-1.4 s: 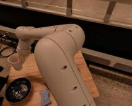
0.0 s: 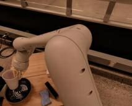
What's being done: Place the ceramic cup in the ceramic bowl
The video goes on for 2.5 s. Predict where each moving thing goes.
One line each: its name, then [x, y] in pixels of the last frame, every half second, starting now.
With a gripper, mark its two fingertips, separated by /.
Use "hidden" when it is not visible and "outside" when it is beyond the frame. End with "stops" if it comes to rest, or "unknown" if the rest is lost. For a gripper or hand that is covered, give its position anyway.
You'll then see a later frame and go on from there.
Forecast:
pale pink cup: [11, 79] [9, 79] [10, 81] [15, 82] [18, 83] [20, 82]
robot's right gripper: [17, 80]/[20, 81] [14, 80]/[18, 80] [15, 82]/[18, 82] [19, 85]/[22, 86] [20, 83]/[30, 85] [17, 82]/[33, 85]

